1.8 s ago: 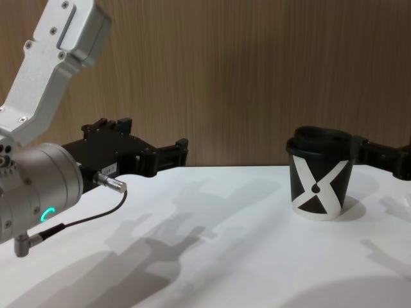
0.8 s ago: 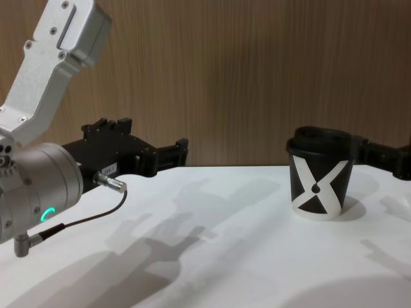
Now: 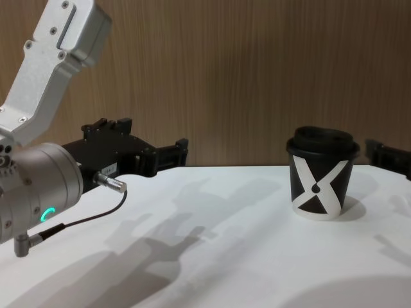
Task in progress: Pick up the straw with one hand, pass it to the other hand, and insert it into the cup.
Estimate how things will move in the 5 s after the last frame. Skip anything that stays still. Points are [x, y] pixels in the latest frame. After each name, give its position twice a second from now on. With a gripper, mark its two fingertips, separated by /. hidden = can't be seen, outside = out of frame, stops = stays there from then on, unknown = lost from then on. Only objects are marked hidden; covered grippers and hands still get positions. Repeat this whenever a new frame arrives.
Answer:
white straw: [408, 204] [408, 204] [408, 204] [408, 204] [408, 204] [408, 204] [408, 204] [405, 208] [398, 215] [393, 216] [397, 196]
right gripper: [371, 150]/[410, 132] [385, 172]/[410, 154] [400, 194]/[410, 176] [400, 222]/[410, 203] [401, 237]/[410, 218] [401, 243]/[410, 224] [405, 244]/[410, 227] [408, 244]/[410, 228] outside outside outside

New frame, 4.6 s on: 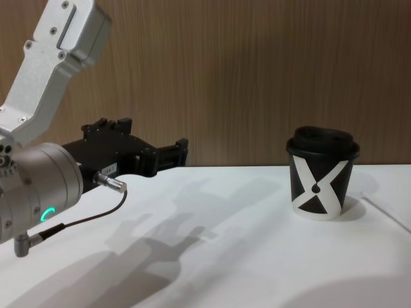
white straw: [394, 216] [397, 191] [401, 152] [396, 116] [381, 86] [365, 61] [345, 44] [331, 33] [327, 31] stops
left gripper: [127, 126]/[183, 151] [127, 126]/[183, 151] [127, 126]/[183, 151] [127, 126]/[183, 151] [127, 126]/[183, 151] [127, 126]/[183, 151] [127, 126]/[183, 151] [127, 126]/[183, 151] [131, 126]/[187, 150] [148, 123]/[203, 144] [164, 124]/[215, 135]

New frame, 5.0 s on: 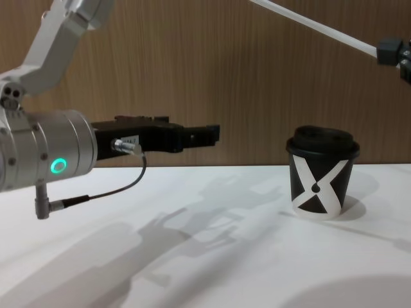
left gripper: [164, 124]/[215, 135] [175, 107]/[220, 108] [186, 92]/[231, 78] [205, 78]/[252, 53] [225, 68]/[275, 39] [242, 59]/[291, 27] [256, 50]/[305, 12] [264, 50]/[311, 6] [276, 53]/[319, 5] [284, 50]/[323, 2] [289, 47]/[324, 0]

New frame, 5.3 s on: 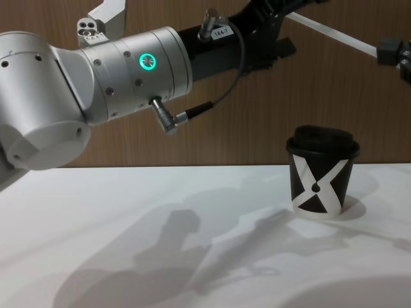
white straw: [326, 31] [326, 31] [326, 31] [326, 31] [327, 33] [328, 36] [328, 37] [328, 41] [330, 48] [333, 55] [328, 47]
left gripper: [290, 47]/[323, 0] [290, 44]/[320, 0] [291, 40]/[317, 0] [296, 34]/[321, 0] [301, 24]/[316, 5] [304, 18]/[309, 12] [304, 17]/[307, 13] [302, 16]/[306, 12] [302, 11]/[306, 7] [301, 7]/[305, 3] [302, 0]/[307, 0]
right gripper: [382, 55]/[386, 49] [382, 55]/[386, 49] [382, 55]/[386, 49] [382, 55]/[386, 49] [382, 55]/[386, 49] [382, 55]/[386, 49] [380, 56]/[385, 47] [376, 62]/[386, 42] [369, 72]/[391, 33] [362, 81]/[395, 25] [361, 83]/[396, 23]

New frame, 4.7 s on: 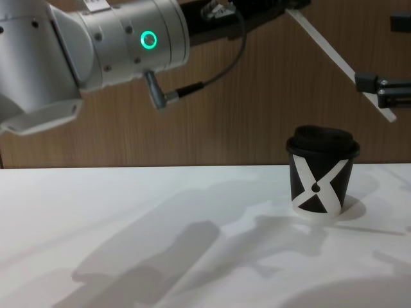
white straw: [331, 53] [325, 42] [322, 34] [323, 26] [327, 29] [331, 35] [333, 43] [335, 51] [336, 59] [336, 72] [352, 112]
left gripper: [301, 1]/[306, 0] [303, 0]/[308, 0] [311, 0]/[316, 0] [320, 0]/[325, 0] [329, 0]/[334, 0] [336, 0]/[341, 0] [339, 0]/[344, 1] [342, 1]/[346, 1] [345, 7]/[349, 8] [345, 13]/[353, 15] [334, 15]/[364, 21]

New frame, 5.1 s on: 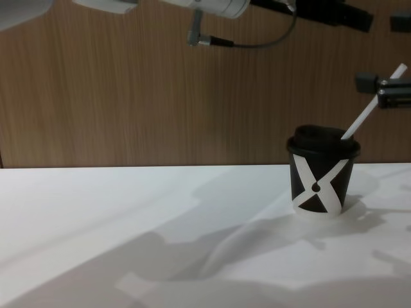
left gripper: [331, 15]/[367, 22] [319, 13]/[379, 24] [308, 19]/[364, 31] [289, 29]/[340, 43] [284, 27]/[335, 38] [284, 17]/[338, 23] [268, 24]/[318, 31] [260, 22]/[310, 29] [258, 20]/[309, 26] [258, 17]/[309, 22] [258, 16]/[309, 21]
right gripper: [361, 83]/[396, 23] [361, 83]/[396, 23] [364, 69]/[401, 12] [374, 31]/[410, 0] [376, 0]/[410, 0] [356, 0]/[400, 0] [344, 0]/[389, 0] [332, 0]/[379, 0] [326, 0]/[373, 0] [320, 0]/[368, 0] [319, 0]/[367, 0]

